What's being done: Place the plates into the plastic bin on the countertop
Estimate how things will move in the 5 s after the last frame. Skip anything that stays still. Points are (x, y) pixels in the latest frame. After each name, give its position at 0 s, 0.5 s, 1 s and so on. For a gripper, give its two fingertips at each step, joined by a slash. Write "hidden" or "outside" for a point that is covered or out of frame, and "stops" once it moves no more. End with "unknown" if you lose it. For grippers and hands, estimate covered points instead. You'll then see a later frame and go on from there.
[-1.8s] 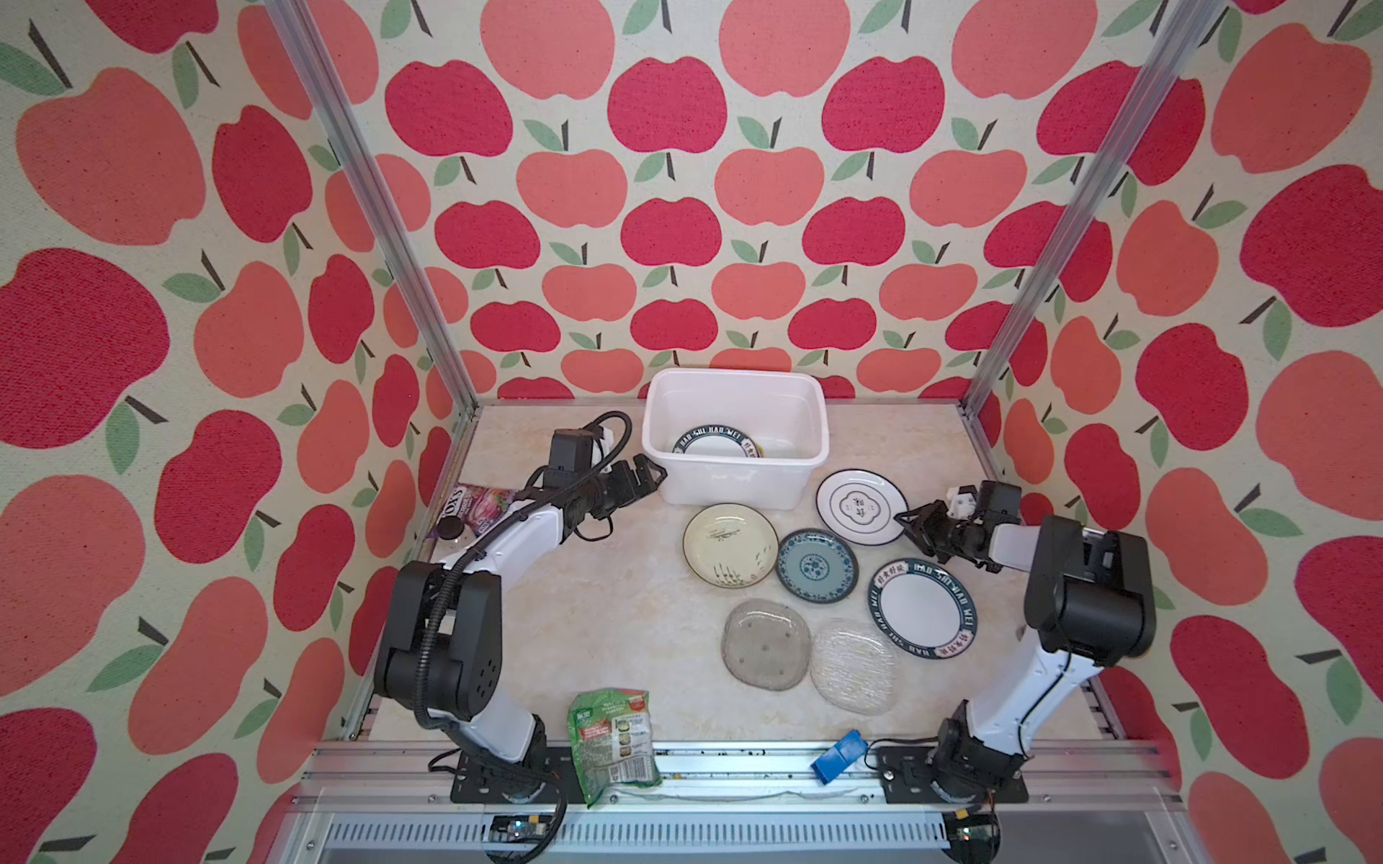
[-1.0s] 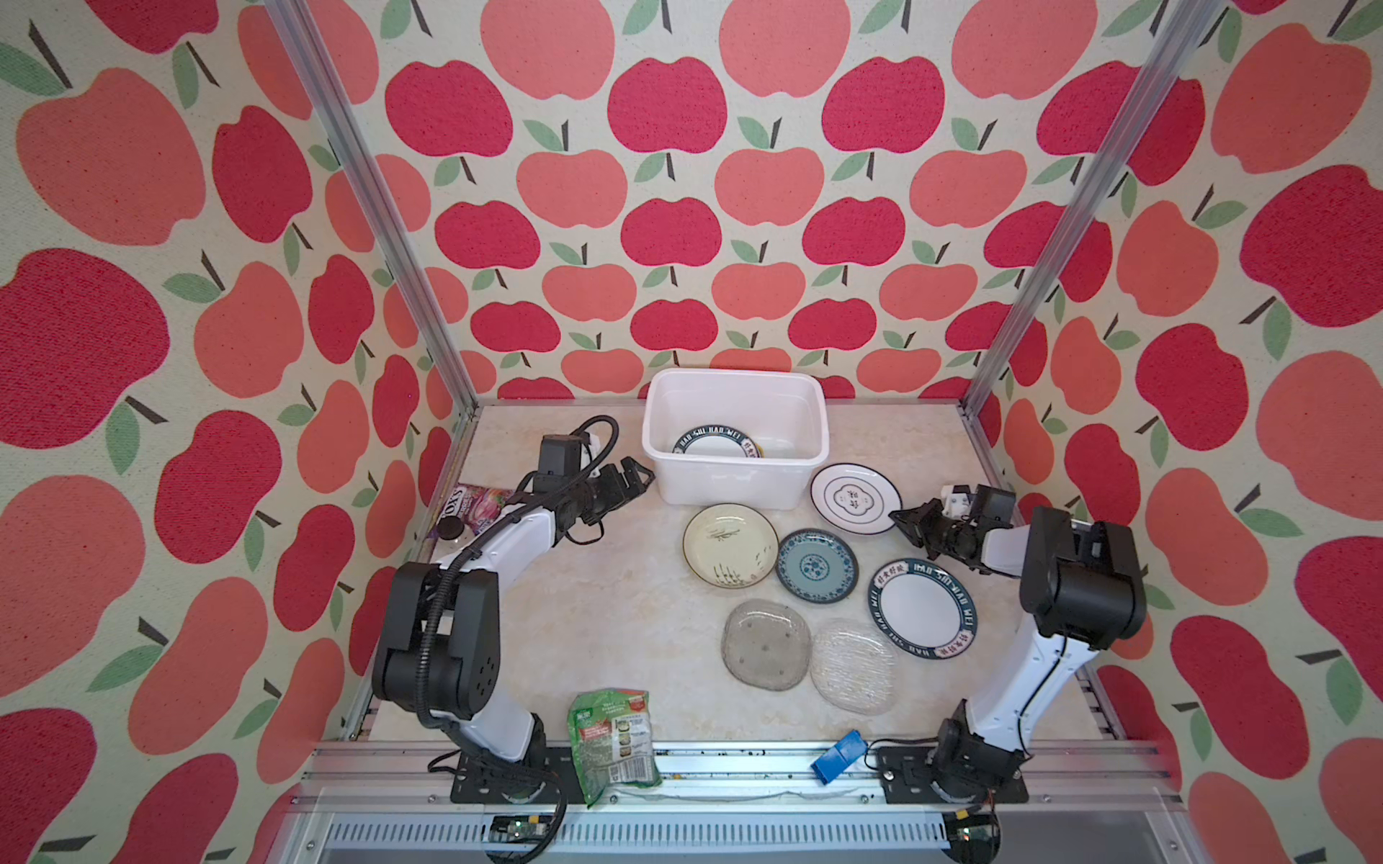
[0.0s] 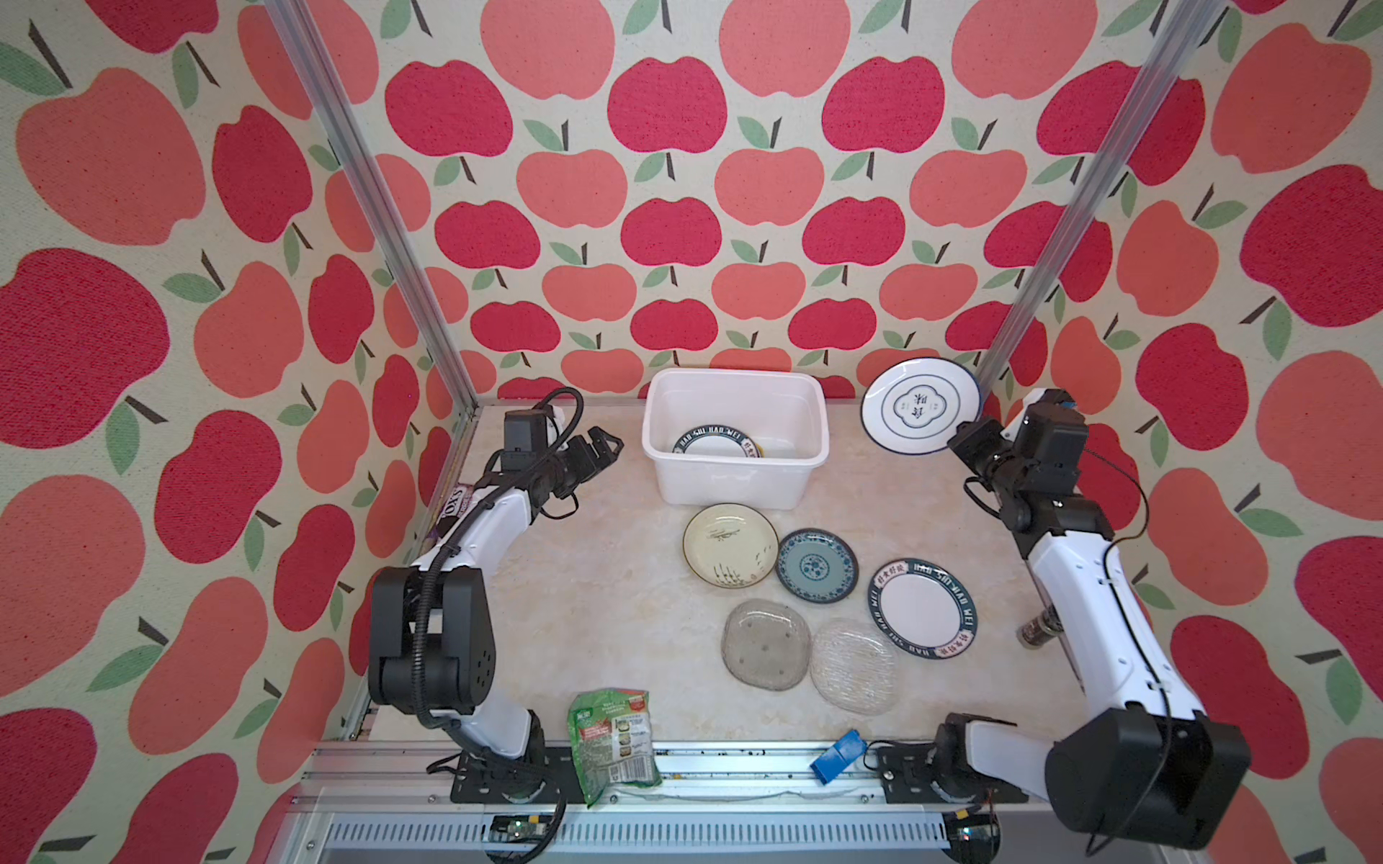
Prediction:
white plate with thin black rim: (921, 406) (813, 320) (733, 410) (733, 423) (739, 444) (722, 458) stops
robot's left gripper: (587, 469)/(621, 444) (580, 407)/(612, 374) (603, 376)/(635, 345) (610, 383)/(641, 351) (610, 378)/(641, 346) (606, 384)/(636, 351) (610, 389)/(639, 356) (601, 402)/(636, 371) (676, 439)/(722, 428) (753, 501)/(798, 503) (797, 557)/(836, 560)
robot's right gripper: (960, 424)/(962, 425) (854, 328)/(855, 330) (775, 403)/(776, 404) (772, 415)/(774, 416) (768, 434)/(770, 436) (760, 444)/(769, 449) (787, 414)/(799, 422) (812, 341)/(824, 350) (868, 430)/(883, 438) (880, 510)/(894, 520) (893, 530)/(905, 540)

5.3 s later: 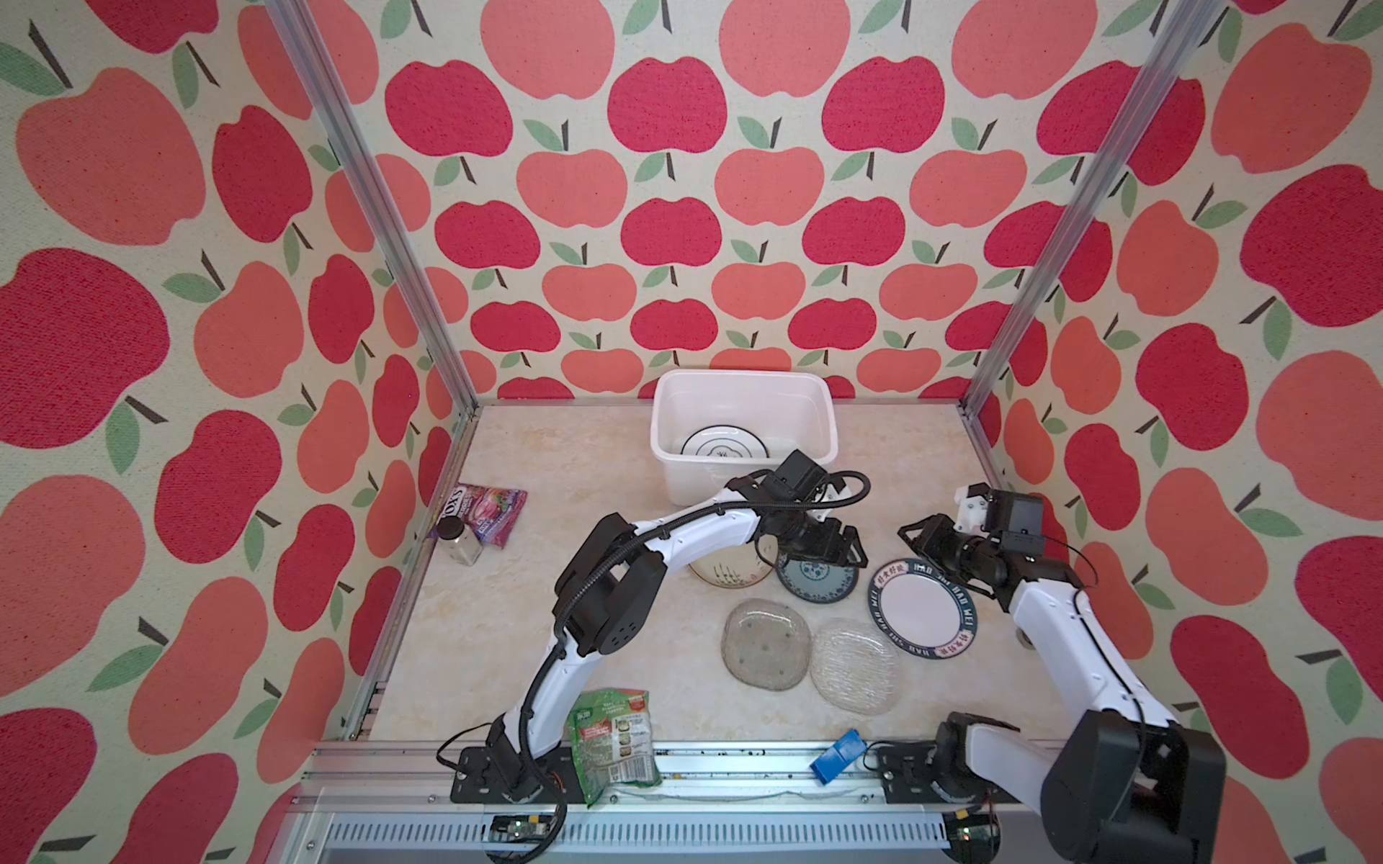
white plate with green lettered rim: (923, 607) (923, 607) (923, 607) (923, 607) (923, 607) (924, 607) (928, 607) (917, 580) (850, 494) (727, 372) (714, 382)
robot's left gripper: (832, 560)/(867, 564) (859, 589)/(894, 594) (862, 600)/(897, 602) (867, 602)/(898, 603) (874, 603)/(892, 602) (874, 603)/(882, 602) (884, 596)/(886, 596) (868, 583)/(871, 583) (819, 478)/(821, 477) (671, 343)/(673, 341) (688, 400)/(690, 399)
robot's right gripper: (902, 529)/(913, 539) (908, 531)/(919, 541) (938, 525)/(947, 535) (937, 525)/(945, 535) (936, 524)/(943, 534) (934, 526)/(941, 535) (934, 524)/(941, 534) (951, 495)/(958, 505) (960, 482)/(966, 492) (905, 443)/(913, 452) (890, 436)/(898, 445)

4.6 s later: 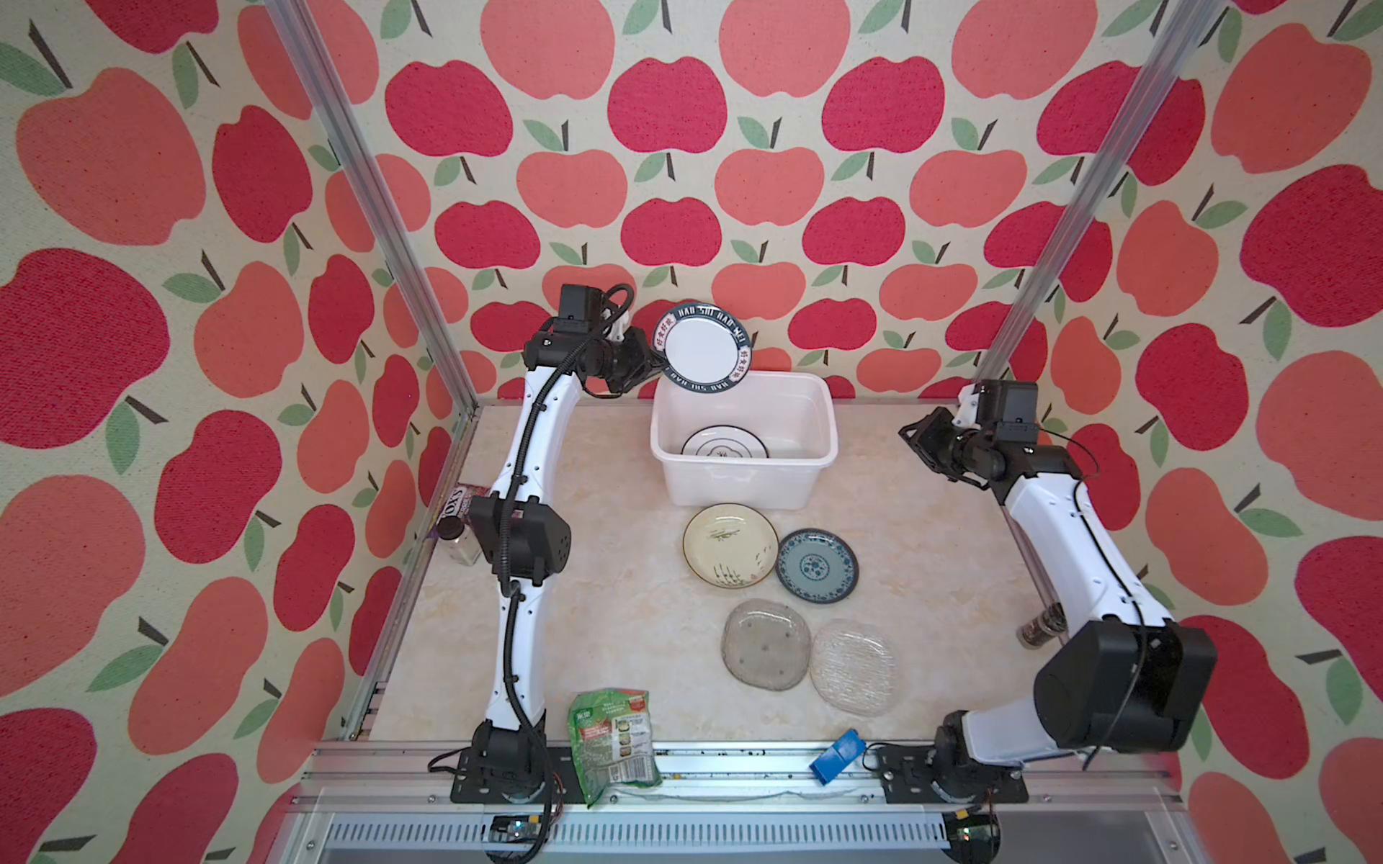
white plate with green lettered rim: (702, 348) (717, 391) (729, 422) (725, 450) stops
robot's left gripper: (667, 365)/(669, 364) (685, 404)/(687, 402) (697, 430)/(699, 429) (691, 438)/(705, 429) (673, 424)/(699, 407) (579, 325)/(631, 302) (607, 462)/(661, 451) (646, 545)/(680, 536) (670, 542)/(691, 537) (687, 544)/(694, 542) (696, 542)/(699, 542)
robot's right gripper: (902, 430)/(910, 439) (888, 436)/(896, 445) (884, 432)/(892, 441) (883, 427)/(891, 436) (872, 417)/(881, 426) (858, 408)/(866, 415) (851, 446)/(865, 451) (835, 498)/(845, 502) (831, 505)/(841, 508) (829, 493)/(839, 496) (828, 480)/(841, 484)

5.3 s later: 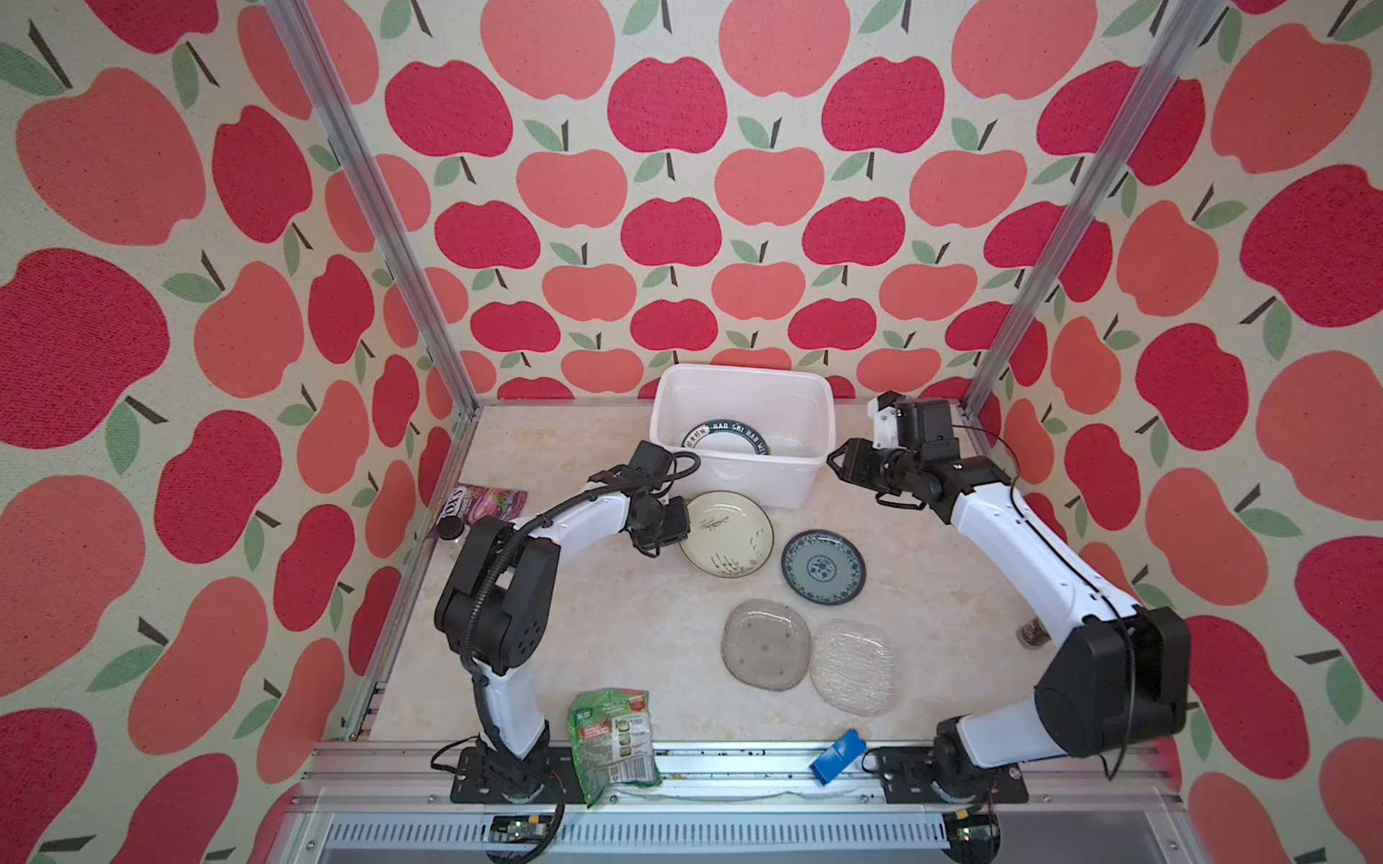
white plate with green lettered rim: (724, 454) (724, 454) (718, 456) (713, 459) (699, 478) (680, 508) (676, 514) (676, 514) (676, 514) hidden hidden
cream plate: (726, 534) (730, 492) (728, 453) (725, 413) (722, 409) (718, 428) (703, 450) (689, 473) (685, 496) (678, 505) (676, 508)
white plastic bin: (743, 434) (743, 434) (738, 438) (733, 441) (719, 461) (700, 491) stops
robot's left gripper: (683, 536)/(685, 536) (681, 493)/(684, 492) (677, 431)/(679, 430) (679, 407)/(682, 406) (676, 408)/(679, 407) (674, 432)/(677, 431) (648, 444)/(651, 443) (642, 483)/(645, 482) (643, 493)/(646, 492) (621, 496)/(642, 490) (617, 482)/(644, 472)
robot's right gripper: (830, 457)/(848, 463) (823, 442)/(839, 450) (816, 439)/(824, 443) (813, 435)/(818, 438) (779, 456)/(784, 458) (778, 491)/(784, 493) stops

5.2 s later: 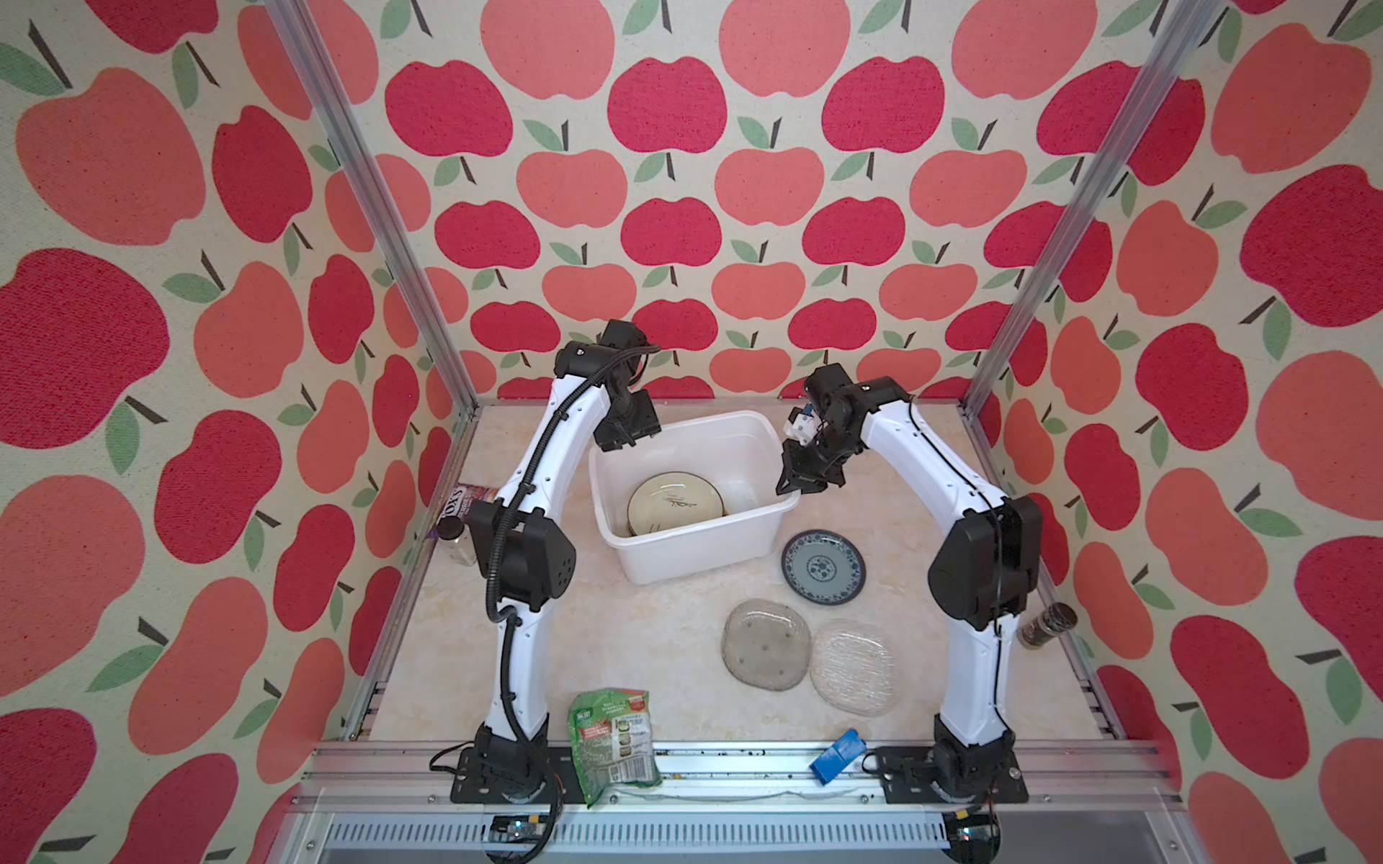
small blue patterned plate: (823, 566) (823, 566) (823, 566) (823, 566) (823, 566) (823, 566) (823, 566) (819, 564) (813, 555) (822, 547) (843, 514)
robot's left gripper: (622, 445)/(651, 434) (608, 410)/(640, 395) (605, 396)/(637, 381) (623, 394)/(651, 377) (628, 402)/(655, 384) (639, 414)/(662, 393) (641, 412)/(663, 391) (649, 415)/(671, 395) (653, 450)/(677, 429) (653, 440)/(676, 420) (651, 423)/(673, 403)
robot's right gripper: (779, 490)/(786, 492) (787, 462)/(807, 469) (882, 469)/(900, 484) (865, 548)/(881, 564) (860, 557)/(877, 573) (851, 564)/(868, 578) (851, 571)/(867, 585) (848, 572)/(862, 583) (846, 572)/(850, 576) (849, 566)/(852, 569) (870, 540)/(872, 542)

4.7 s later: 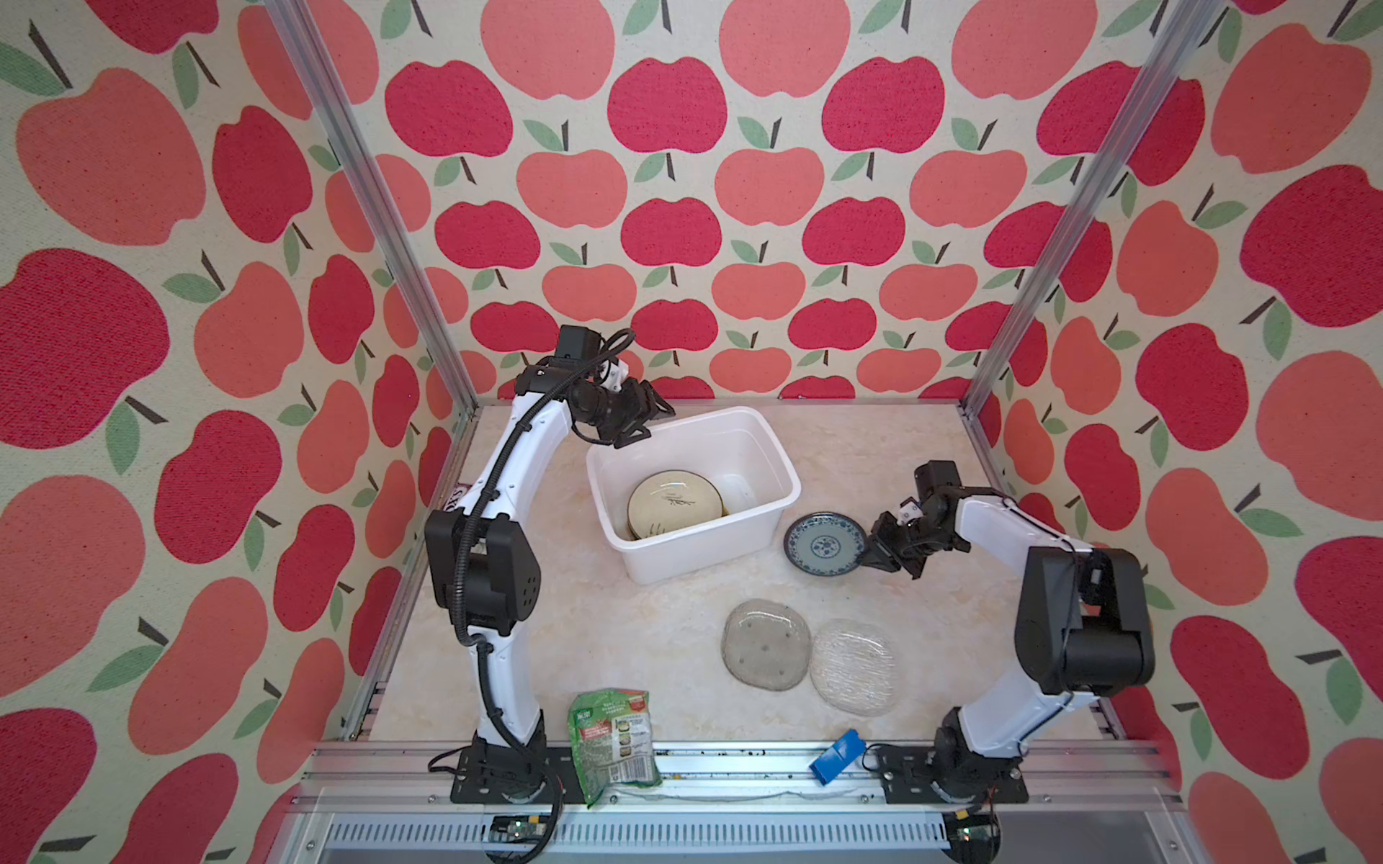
small blue patterned plate: (826, 544) (844, 484) (818, 388) (729, 405) (686, 476) (682, 499) stops
robot's left gripper: (651, 432)/(674, 412) (647, 415)/(668, 395) (644, 412)/(665, 392) (623, 408)/(643, 387) (611, 400)/(632, 379) (604, 400)/(627, 380) (602, 400)/(625, 380) (603, 379)/(630, 358) (681, 385)/(717, 375) (705, 512)/(743, 514) (711, 589)/(741, 594)
robot's right gripper: (860, 558)/(861, 560) (898, 496)/(899, 497) (873, 396)/(874, 397) (758, 414)/(759, 415) (725, 477)/(726, 478) (721, 494)/(723, 494) (714, 492)/(723, 494) (726, 392)/(734, 401) (794, 353)/(804, 363) (851, 435)/(865, 446) (851, 519)/(865, 528)

